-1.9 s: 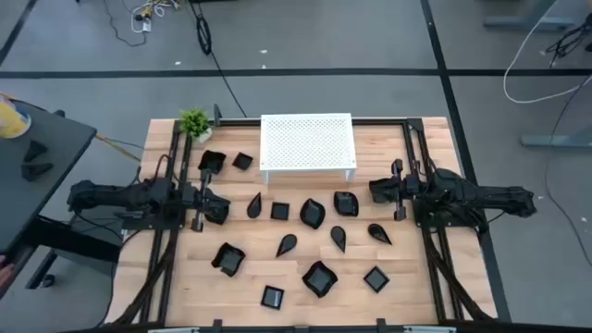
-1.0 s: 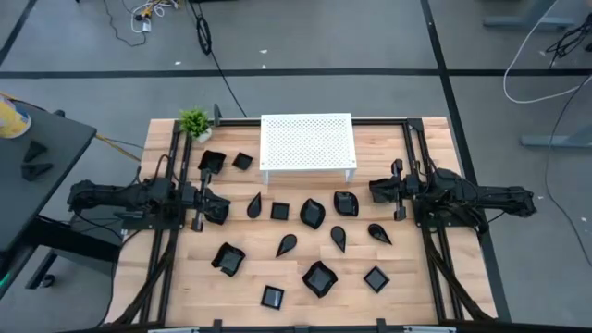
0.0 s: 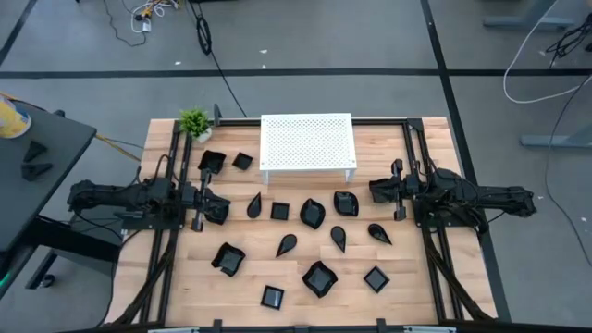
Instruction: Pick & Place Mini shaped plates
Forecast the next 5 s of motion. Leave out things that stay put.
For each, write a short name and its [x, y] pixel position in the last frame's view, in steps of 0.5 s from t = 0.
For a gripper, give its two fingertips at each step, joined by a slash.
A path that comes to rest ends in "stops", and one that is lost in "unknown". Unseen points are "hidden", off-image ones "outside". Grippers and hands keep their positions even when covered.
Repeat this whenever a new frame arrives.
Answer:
robot's right gripper: [369, 189]/[369, 188] [369, 189]/[369, 188] [369, 189]/[369, 188] [369, 189]/[369, 188] [369, 189]/[369, 188] [381, 179]/[381, 178] [426, 151]/[426, 150] [469, 125]/[468, 124] [479, 105]/[477, 104] [494, 91]/[492, 90] [461, 106]/[460, 104]

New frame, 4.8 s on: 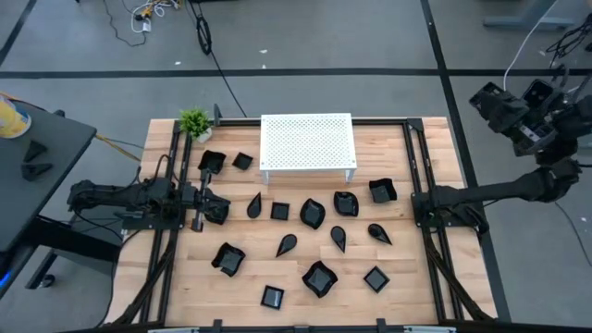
robot's right gripper: [479, 95]/[478, 94] [439, 121]/[439, 119] [421, 143]/[420, 142] [421, 134]/[421, 133] [417, 131]/[417, 130] [410, 147]/[411, 146] [407, 158]/[407, 158] [407, 166]/[408, 165] [401, 177]/[402, 177] [398, 181]/[399, 181] [397, 183]/[398, 183]

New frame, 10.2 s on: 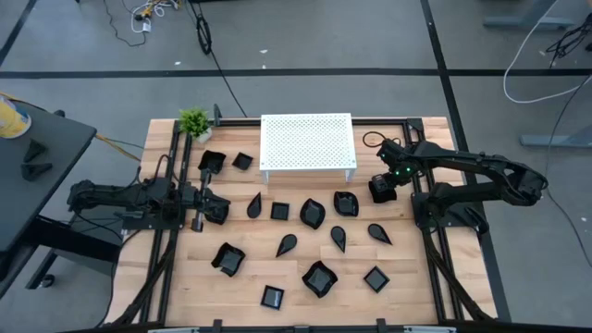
black wavy square mini plate: [383, 191] [382, 191] [384, 192] [384, 192] [381, 190] [382, 188] [382, 187] [381, 172] [380, 158] [369, 142] [353, 126]
robot's right gripper: [386, 186]/[390, 184] [387, 186]/[389, 185] [388, 185]/[388, 185] [388, 185]/[389, 185] [386, 181]/[387, 180] [387, 181]/[388, 180] [389, 178]/[389, 178] [387, 160]/[387, 160] [389, 151]/[389, 151] [377, 134]/[377, 134] [363, 117]/[363, 117]

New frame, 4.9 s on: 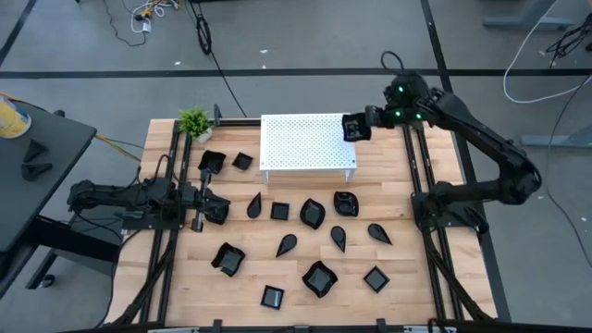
black wavy square mini plate: [356, 128] [341, 118] [334, 117] [333, 117] [334, 117] [334, 117] [329, 112] [325, 110] [326, 118] [330, 122] [330, 124]
robot's right gripper: [366, 121]/[366, 121] [350, 113]/[350, 113] [343, 114]/[343, 114] [342, 115]/[343, 115] [342, 115]/[342, 115] [342, 115]/[342, 115] [337, 117]/[337, 117] [336, 108]/[336, 108] [335, 117]/[335, 117] [339, 119]/[339, 119] [338, 120]/[338, 120]

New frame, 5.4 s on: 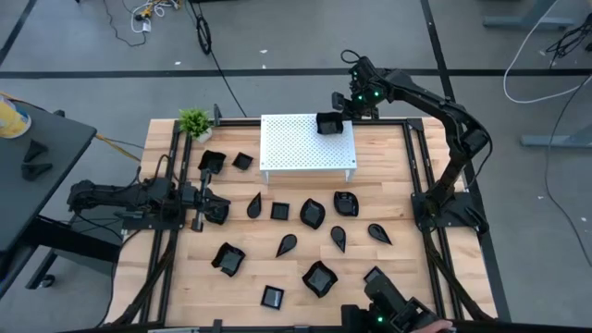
robot's right gripper: [338, 120]/[339, 120] [336, 119]/[340, 121] [342, 115]/[346, 116] [347, 121]/[351, 121] [352, 147]/[356, 145] [365, 175]/[369, 172] [376, 188]/[378, 185] [378, 194]/[380, 190] [381, 202]/[382, 198] [389, 216]/[391, 211] [388, 222]/[390, 217]

